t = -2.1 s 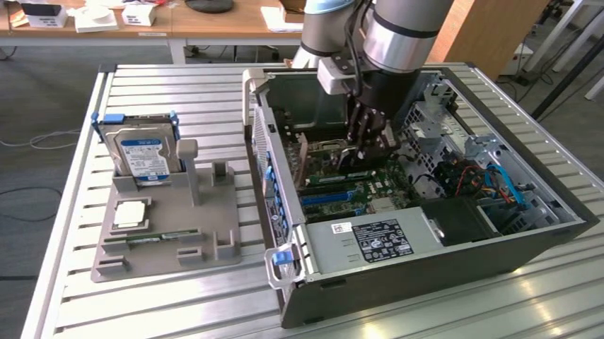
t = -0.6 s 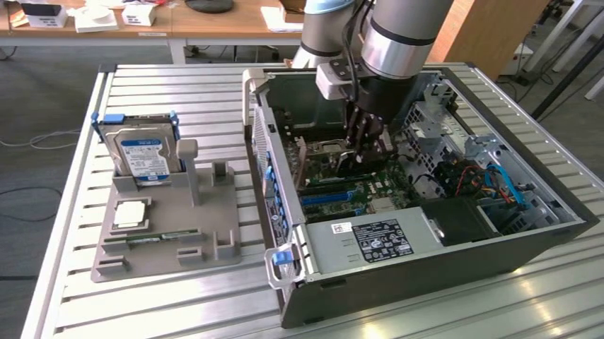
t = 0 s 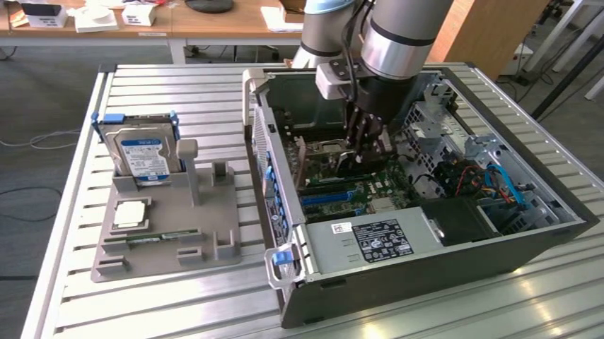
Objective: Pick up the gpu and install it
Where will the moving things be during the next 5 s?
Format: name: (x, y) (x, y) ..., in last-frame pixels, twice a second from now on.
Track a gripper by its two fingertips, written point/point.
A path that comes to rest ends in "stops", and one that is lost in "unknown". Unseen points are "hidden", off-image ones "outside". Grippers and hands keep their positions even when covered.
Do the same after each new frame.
graphics card: (338, 166) (337, 167) (336, 169) (335, 170) (335, 170) (333, 171) (332, 172) (331, 173) stops
black robot gripper: (358, 163)/(356, 156) (357, 164)/(355, 157) (355, 166)/(353, 159) (354, 168)/(352, 161) (354, 168)/(352, 161) (351, 169)/(349, 163) (350, 170)/(348, 163) (349, 171)/(347, 164) (348, 173)/(346, 166) stops

